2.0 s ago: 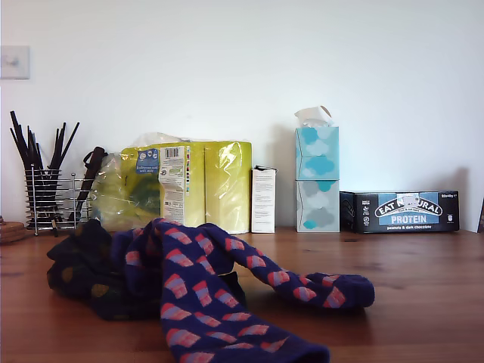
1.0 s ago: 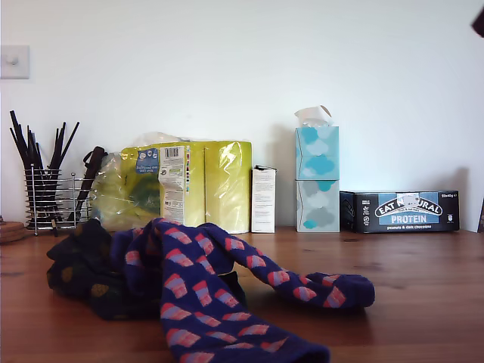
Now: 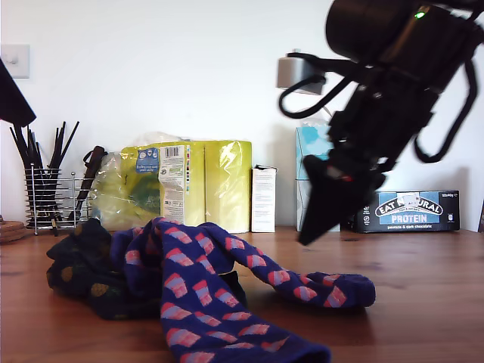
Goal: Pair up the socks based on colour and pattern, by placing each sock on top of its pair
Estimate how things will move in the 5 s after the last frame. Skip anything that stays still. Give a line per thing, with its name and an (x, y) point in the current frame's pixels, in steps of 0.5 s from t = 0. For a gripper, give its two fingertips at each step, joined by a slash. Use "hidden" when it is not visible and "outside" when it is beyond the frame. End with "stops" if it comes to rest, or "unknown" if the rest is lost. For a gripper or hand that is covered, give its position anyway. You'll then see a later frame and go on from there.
purple sock with pink pattern: (275, 271) (273, 277) (271, 284) (337, 282) (370, 296) (369, 307) (361, 315) stops
purple sock with pink pattern: (203, 302) (204, 302) (206, 301) (202, 302) (201, 302) (201, 302) (201, 302) (201, 303) (201, 304) (212, 299) (206, 224)
left gripper: (29, 123)/(33, 119) (30, 123)/(34, 118) (31, 122)/(35, 117) (31, 122)/(35, 117) (31, 122)/(35, 117) (31, 122)/(35, 117) (30, 122)/(34, 118) (24, 127)/(28, 123) (20, 131)/(23, 126) (17, 132)/(21, 128) (77, 152)/(85, 144)
right gripper: (299, 240)/(305, 244) (278, 267)/(284, 271) (256, 294)/(262, 297) (338, 290)/(346, 292) (346, 281)/(356, 282) (306, 256)/(334, 259) (250, 225)/(300, 231) (146, 196)/(198, 204) (145, 268)/(198, 253) (191, 250)/(204, 248) (207, 165)/(218, 163)

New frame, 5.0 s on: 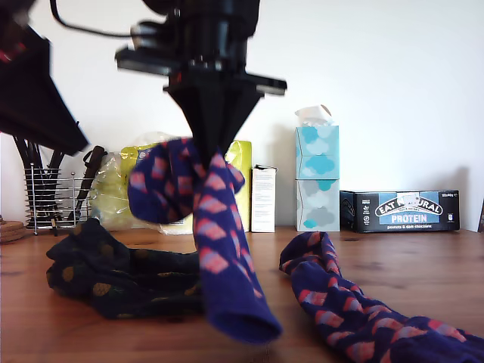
purple sock with pink pattern: (361, 315) (361, 315) (361, 315) (361, 315) (361, 315) (361, 315) (361, 315) (361, 315) (360, 315) (350, 316) (340, 315)
purple sock with pink pattern: (206, 224) (206, 191) (206, 181) (206, 154) (209, 113) (280, 95) (324, 143) (367, 191) (397, 235) (370, 260) (344, 277)
left gripper: (77, 152)/(85, 144) (140, 143)/(147, 141) (152, 138)/(158, 134) (146, 77)/(151, 73) (178, 45)/(183, 41) (213, 42)/(218, 37) (253, 85)/(257, 80) (292, 127)/(296, 122) (317, 168)/(320, 163) (285, 199)/(288, 193) (256, 214)/(259, 209)
right gripper: (207, 165)/(218, 163) (210, 134)/(221, 132) (209, 124)/(221, 122) (203, 107)/(215, 104) (203, 50)/(216, 47) (272, 8)/(284, 6) (309, 63)/(321, 62) (346, 119)/(357, 117) (369, 173)/(381, 170) (341, 214)/(351, 212) (316, 247)/(326, 244)

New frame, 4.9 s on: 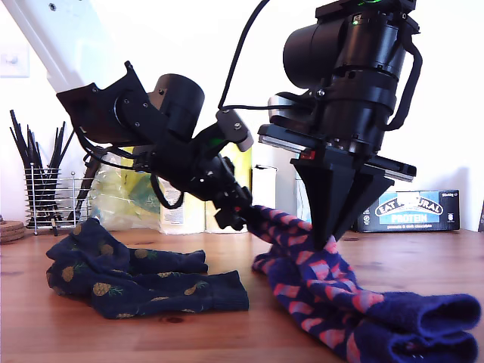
purple sock with pink pattern: (343, 316) (330, 313) (330, 313) (328, 313) (330, 311) (332, 309) (347, 315) (371, 325) (385, 331) stops
purple sock with pink pattern: (348, 280) (329, 268) (316, 270) (319, 271) (325, 271) (322, 271) (332, 278) (356, 289) (370, 297) stops
left gripper: (259, 223)/(262, 218) (244, 180)/(247, 175) (208, 220)/(211, 202) (215, 221)/(222, 196) (210, 209)/(216, 189) (159, 203)/(164, 194) (133, 200)/(138, 196) (138, 198)/(143, 194) (144, 190)/(149, 186) (151, 173)/(156, 170) (125, 160)/(132, 157)
right gripper: (318, 248)/(328, 245) (307, 244)/(318, 240) (302, 244)/(313, 240) (304, 248)/(315, 245) (305, 246)/(316, 244) (309, 273)/(320, 272) (330, 301)/(345, 300) (361, 313)/(382, 313) (365, 289)/(390, 289) (328, 208)/(352, 211) (313, 163)/(327, 165)

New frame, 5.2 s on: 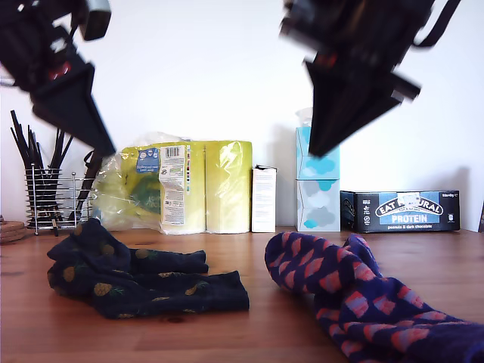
navy pineapple sock: (140, 290) (140, 290) (143, 294) (150, 302) (146, 313) (101, 330) stops
navy pineapple sock: (121, 254) (121, 254) (122, 255) (123, 256) (125, 258) (129, 263) (129, 263) (129, 265) (127, 260) (95, 248) (28, 245)
left gripper: (107, 157)/(113, 152) (154, 211)/(159, 206) (224, 237)/(229, 233) (226, 282)/(231, 277) (218, 325)/(224, 321) (176, 361)/(186, 361) (115, 268)/(136, 265) (75, 250)/(120, 244) (80, 250)/(122, 244) (77, 210)/(86, 207) (3, 191)/(11, 188)
right gripper: (312, 154)/(320, 156) (364, 67)/(374, 73) (391, 27)/(402, 33) (399, 28)/(410, 34) (402, 28)/(414, 33) (392, 20)/(403, 26) (391, 19)/(403, 25) (388, 17)/(400, 23) (384, 15)/(396, 22) stops

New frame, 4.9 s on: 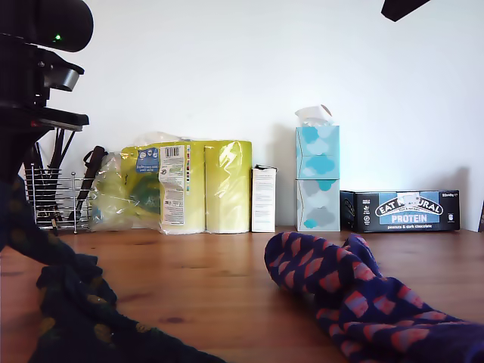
navy pineapple sock: (98, 330) (98, 330) (98, 330) (102, 329) (140, 324) (207, 315) stops
navy pineapple sock: (29, 239) (24, 291) stops
left gripper: (3, 189)/(11, 186) (10, 204)/(23, 201) (95, 212)/(104, 210) (92, 286)/(99, 284) (131, 283)/(140, 281) (209, 269)/(216, 267) (205, 261)/(212, 258) (151, 200)/(157, 197) (37, 207)/(45, 204) (3, 259)/(14, 257) (0, 269)/(29, 263)

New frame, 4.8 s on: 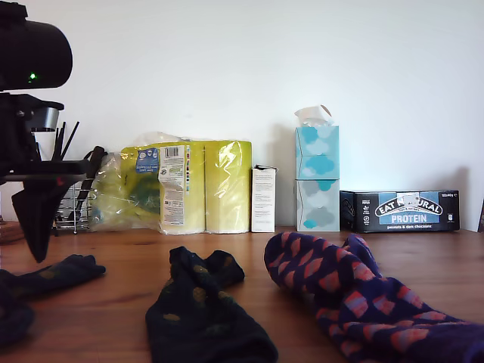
navy pineapple sock: (24, 291) (24, 291) (20, 289) (24, 291) (136, 207) (170, 203) (193, 208) (198, 206) (229, 162) (216, 172) (198, 196)
left gripper: (0, 268)/(40, 262) (0, 271)/(14, 264) (0, 303)/(1, 299) (0, 309)/(1, 305) (135, 174)/(150, 168) (177, 163)/(193, 156) (206, 168)/(222, 160) (217, 166)/(232, 158) (229, 118)/(245, 111) (217, 118)/(234, 112) (204, 146)/(221, 140)

